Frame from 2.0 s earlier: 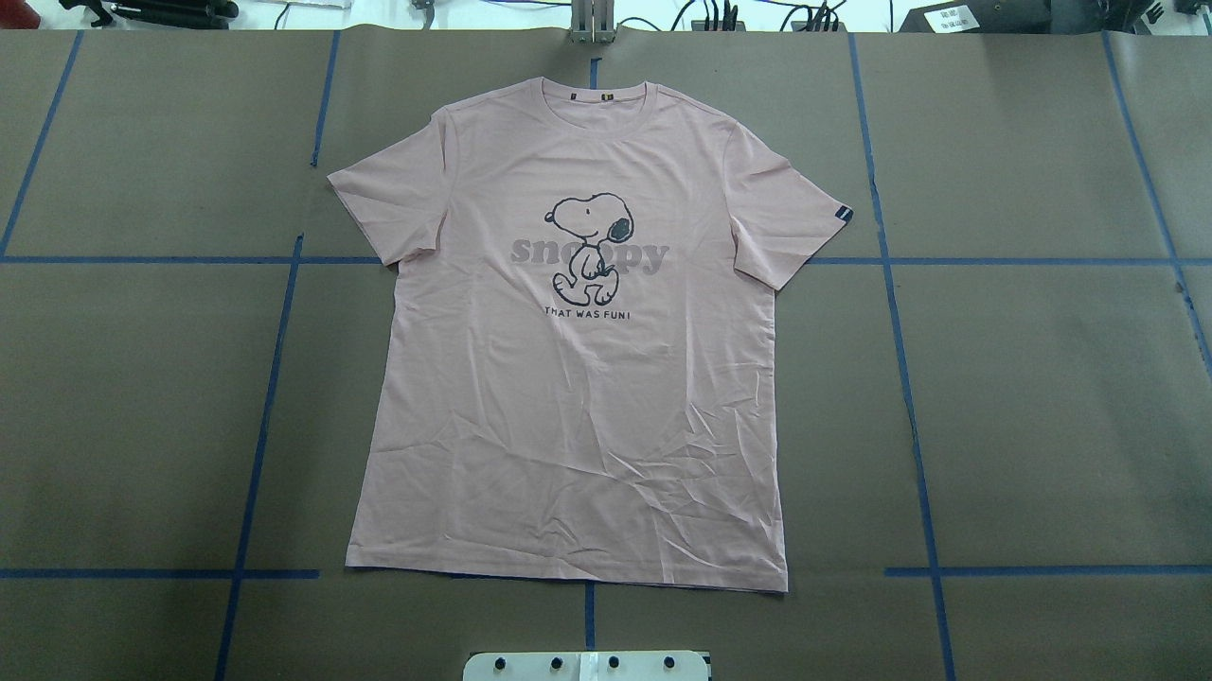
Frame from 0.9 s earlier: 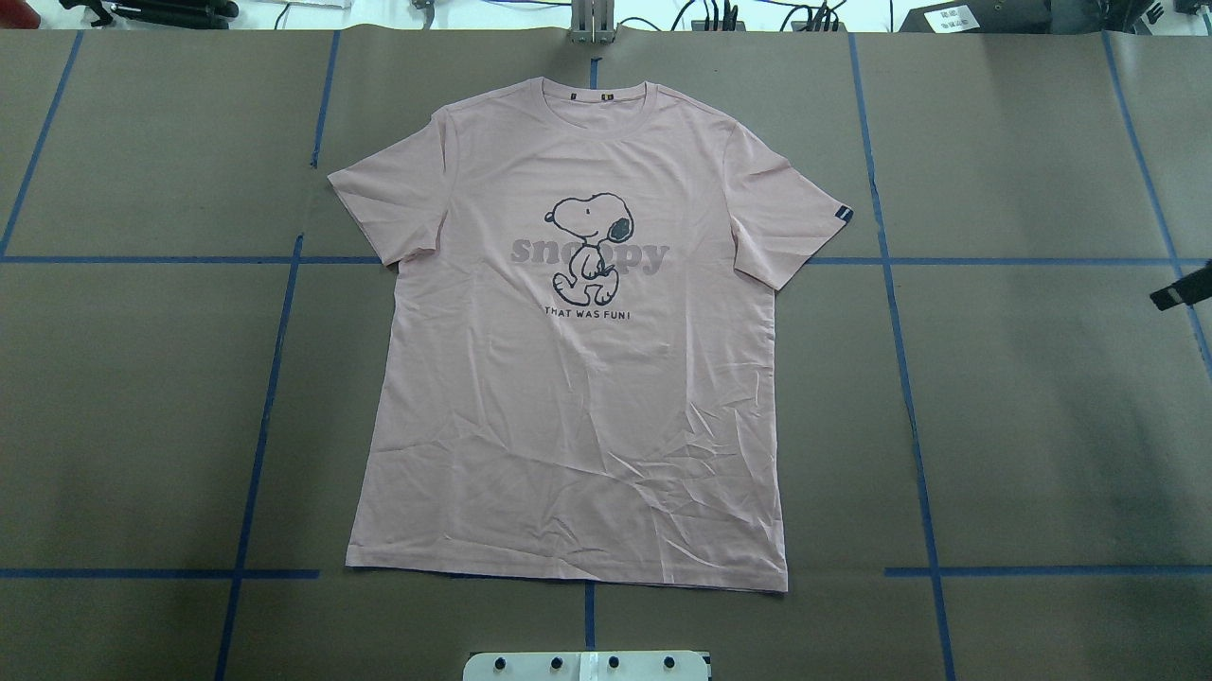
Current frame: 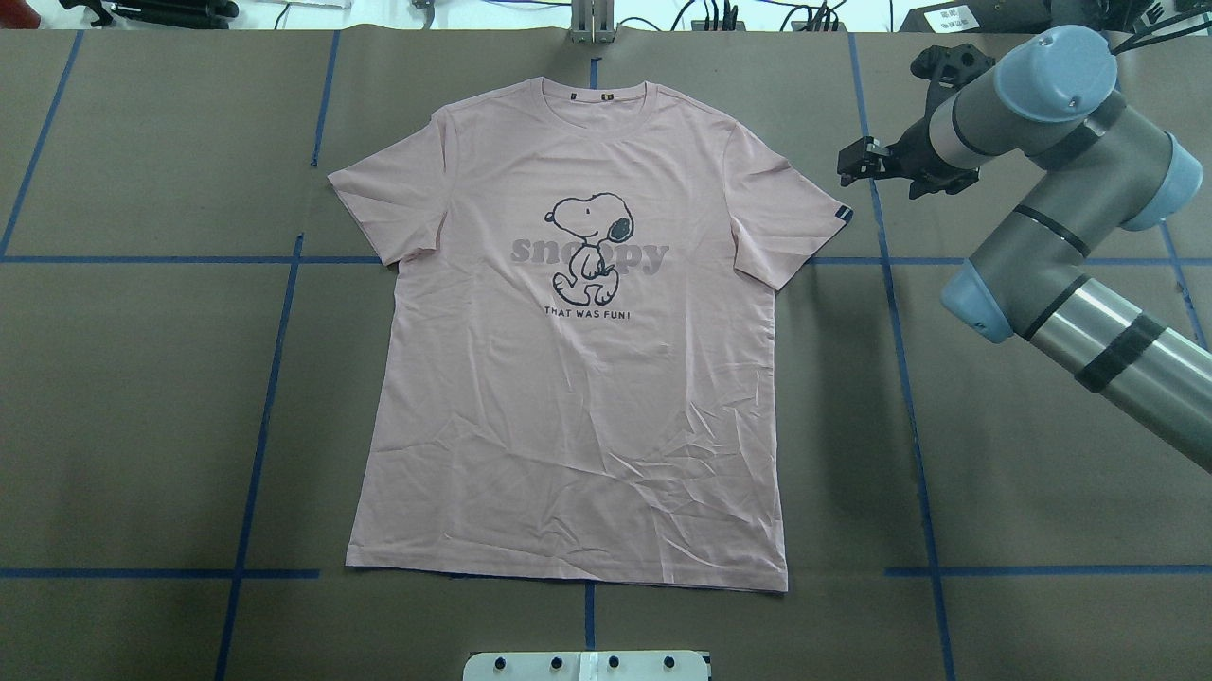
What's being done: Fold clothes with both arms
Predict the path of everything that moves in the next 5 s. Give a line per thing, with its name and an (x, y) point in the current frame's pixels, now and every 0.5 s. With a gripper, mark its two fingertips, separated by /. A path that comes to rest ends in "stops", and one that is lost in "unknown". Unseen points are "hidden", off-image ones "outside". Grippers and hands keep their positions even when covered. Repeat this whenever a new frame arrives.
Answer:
robot's left gripper: outside outside outside outside outside outside outside outside outside (90, 194)/(153, 196) (271, 169)/(332, 170)
robot's right gripper: (841, 184)/(903, 195) (821, 181)/(871, 198) (821, 192)/(866, 207) (817, 201)/(856, 214) (823, 206)/(844, 213) (809, 194)/(810, 195) (726, 168)/(728, 168) (659, 192)/(678, 198) (620, 168)/(680, 191) (657, 175)/(720, 201) (701, 183)/(764, 211)

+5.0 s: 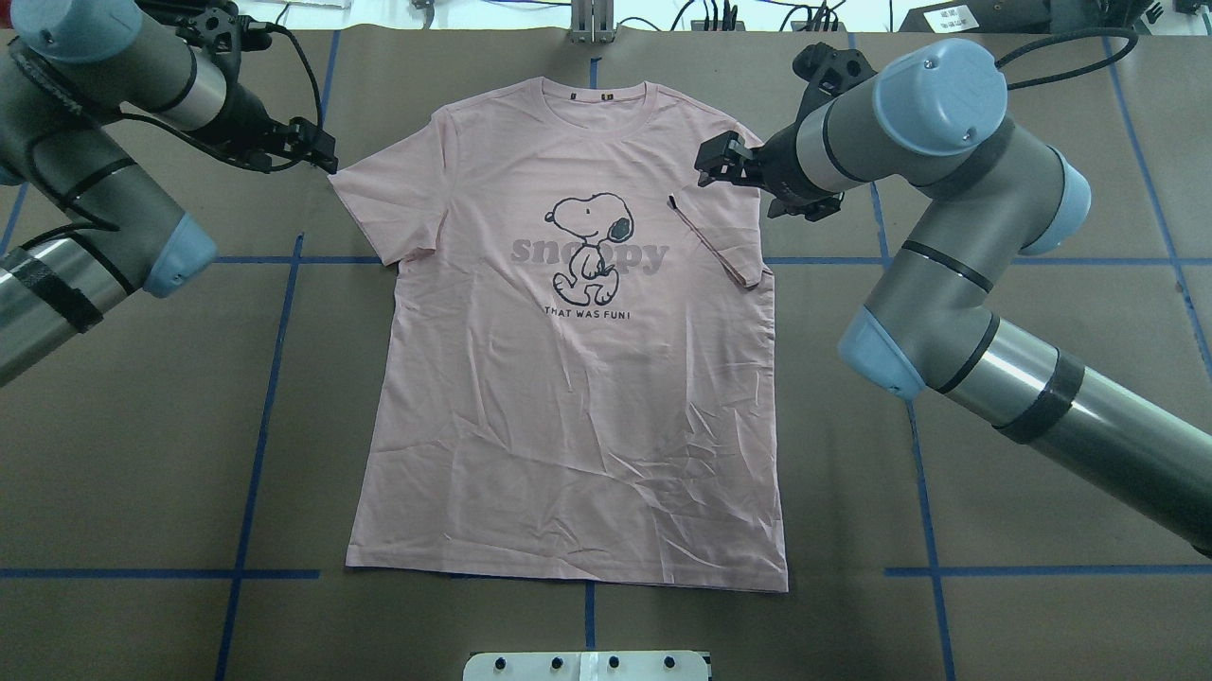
robot's left gripper: (273, 169)/(333, 169) (296, 166)/(350, 168) (309, 170)/(355, 172) (324, 178)/(355, 180) (358, 167)/(358, 168) (450, 176)/(451, 176) (493, 175)/(494, 175) (482, 170)/(509, 163) (469, 203)/(509, 191) (462, 235)/(502, 221) (457, 239)/(496, 224)
robot's right gripper: (702, 183)/(764, 211) (736, 202)/(798, 230) (761, 215)/(824, 244) (766, 217)/(829, 246) (767, 219)/(830, 248) (761, 220)/(824, 249) (751, 232)/(814, 260) (745, 239)/(809, 267) (689, 317)/(749, 352) (677, 429)/(734, 469) (714, 522)/(768, 566)

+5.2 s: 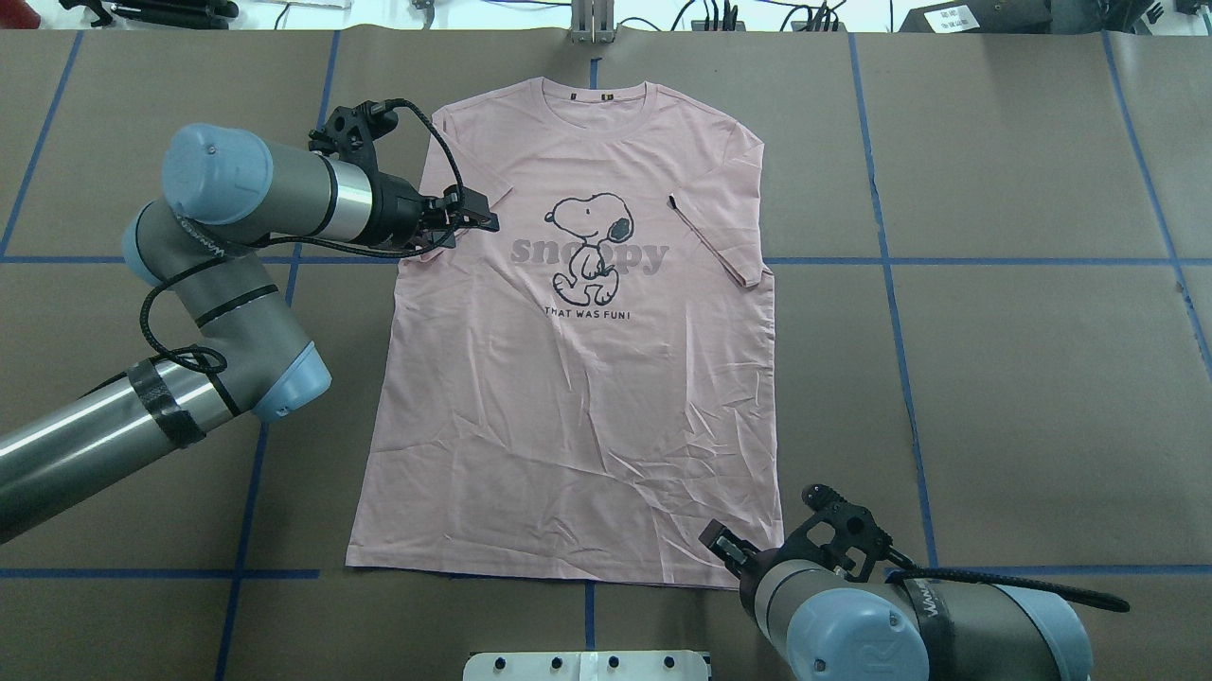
robot's left gripper: (456, 239)/(496, 224) (455, 241)/(495, 225) (456, 240)/(496, 224) (455, 240)/(495, 224) (461, 256)/(501, 230) (430, 409)/(477, 383) (363, 491)/(415, 468) (336, 514)/(389, 492) (331, 545)/(385, 522) (335, 555)/(388, 534) (335, 560)/(387, 539)
robot's right gripper: (720, 540)/(773, 584) (736, 561)/(790, 604) (743, 563)/(792, 601) (759, 572)/(780, 588) (761, 584)/(762, 585) stops

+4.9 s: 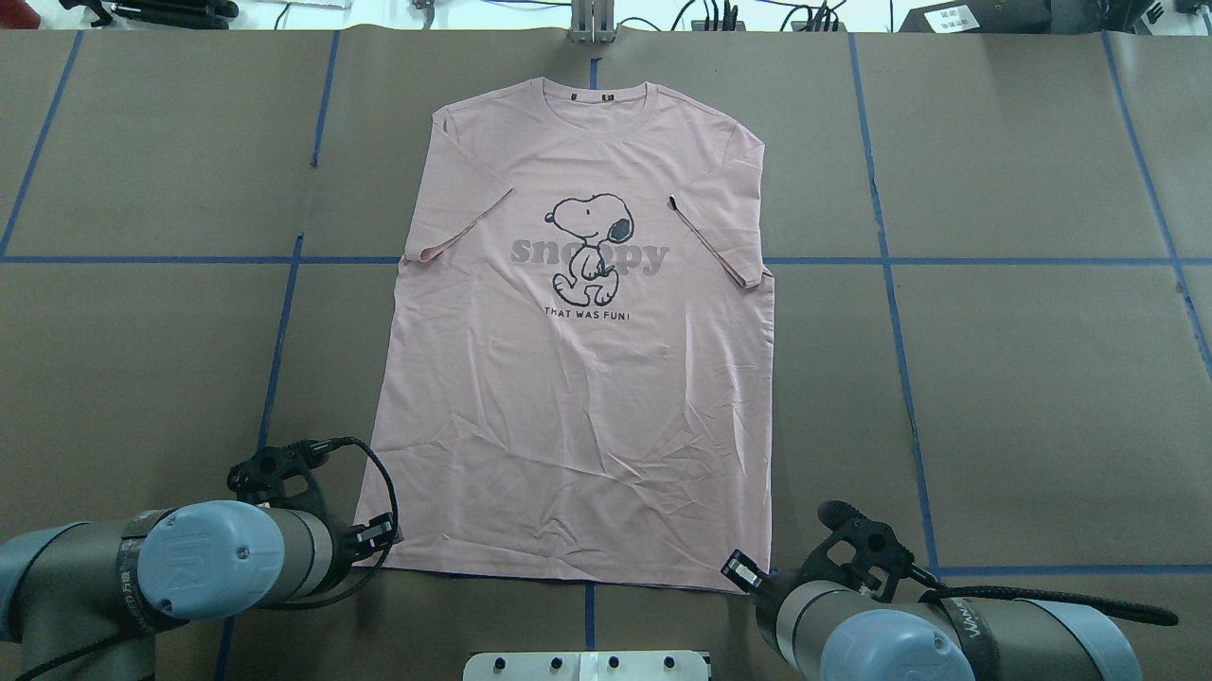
pink Snoopy T-shirt: (579, 344) (579, 344) (579, 344) (579, 356) (579, 383) (583, 342) (588, 278) (585, 260) (581, 250) stops
robot's left gripper: (335, 559)/(388, 538) (336, 562)/(385, 542) (355, 561)/(368, 556) (374, 585)/(375, 585) (366, 649)/(368, 648) (404, 455)/(406, 454) (356, 265)/(358, 264) (347, 220)/(348, 219) (355, 210)/(356, 209) (387, 163)/(389, 162) (406, 133)/(407, 133)
robot's right gripper: (752, 583)/(754, 584) (752, 583)/(754, 584) (752, 582)/(754, 583) (760, 584)/(761, 585) (803, 600)/(805, 601) (780, 413)/(781, 413) (834, 258)/(835, 259) (812, 174)/(813, 175) (775, 114)/(776, 114) (753, 113)/(754, 113) (747, 140)/(748, 141)

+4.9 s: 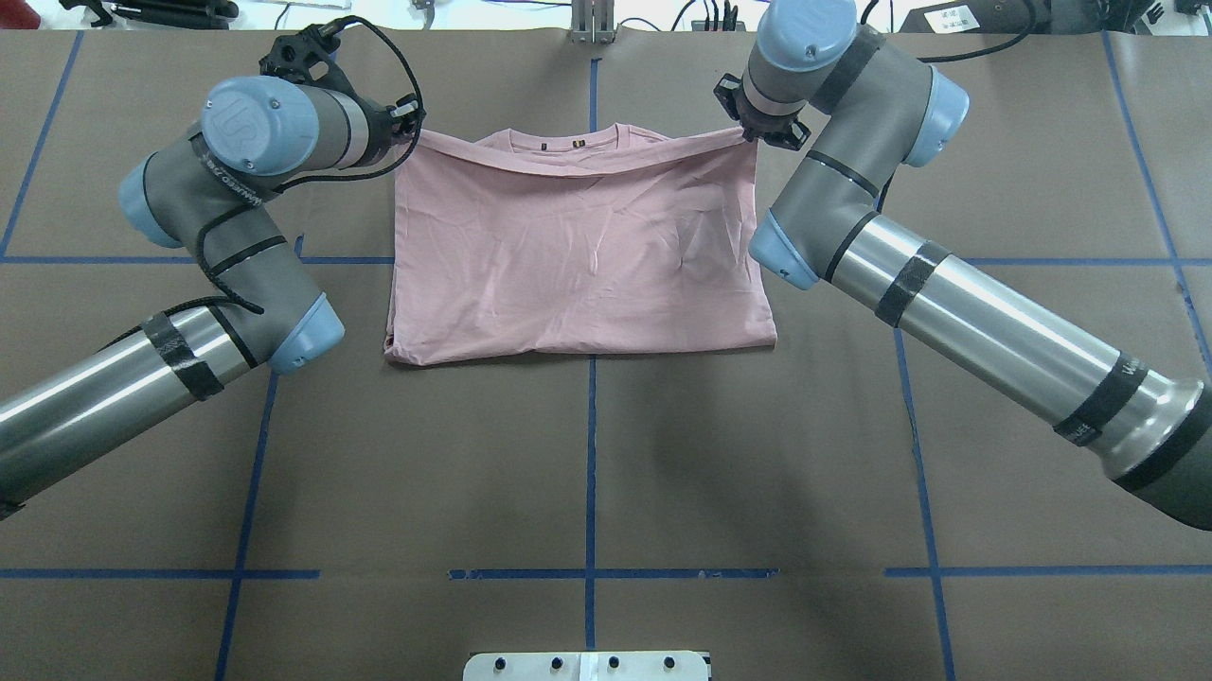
pink Snoopy T-shirt: (578, 244) (576, 244) (564, 242) (564, 242) (564, 242) (564, 242) (564, 242) (564, 242) (563, 242) (608, 307) (657, 412)
robot's left gripper: (404, 137)/(405, 136) (399, 133)/(400, 133) (380, 142)/(381, 142) (371, 151)/(376, 149) (368, 156)/(378, 151) (377, 157)/(387, 152) (381, 156)/(391, 151) (380, 156)/(390, 151) (381, 156)/(391, 151) (384, 157)/(394, 152) (418, 171)/(427, 166)
robot's right gripper: (747, 135)/(748, 136) (738, 142)/(739, 143) (723, 136)/(732, 142) (699, 133)/(723, 149) (697, 226)/(730, 251) (715, 287)/(750, 317) (728, 295)/(763, 327) (737, 299)/(770, 329) (750, 321)/(753, 323) (772, 415)/(773, 416) (800, 587)/(802, 588)

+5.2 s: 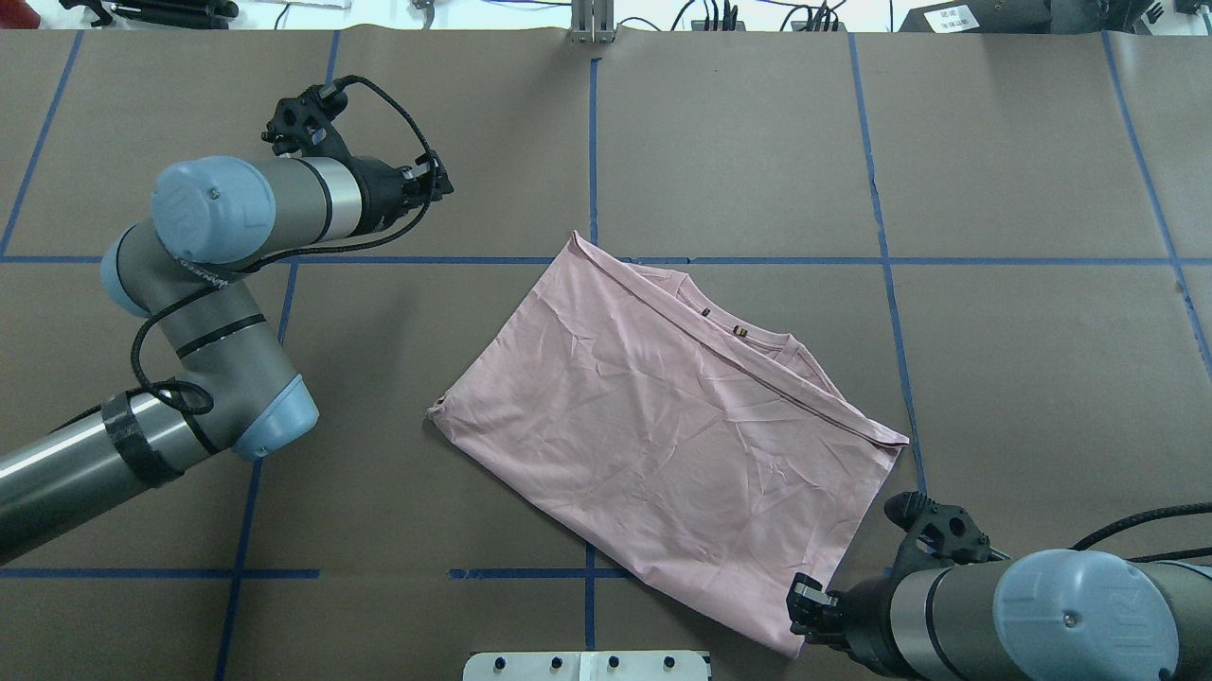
pink Snoopy T-shirt: (672, 448) (672, 452) (672, 452) (672, 452) (672, 452) (647, 429) (588, 370) (557, 336) (548, 322) stops
robot's left gripper: (438, 192)/(448, 186) (464, 350)/(481, 338) (440, 426)/(468, 411) (431, 424)/(458, 410) (436, 415)/(447, 409) (424, 372)/(425, 372) (420, 211)/(421, 211) (435, 126)/(437, 125) (439, 136)/(458, 123) (435, 138)/(454, 123) (429, 138)/(446, 122)
robot's right gripper: (797, 617)/(801, 620) (808, 456)/(855, 501) (802, 340)/(855, 397) (802, 333)/(854, 390) (801, 332)/(853, 386) (803, 328)/(855, 382) (806, 310)/(857, 366) (746, 342)/(800, 394) (627, 394)/(686, 441) (603, 403)/(653, 446) (611, 423)/(655, 462)

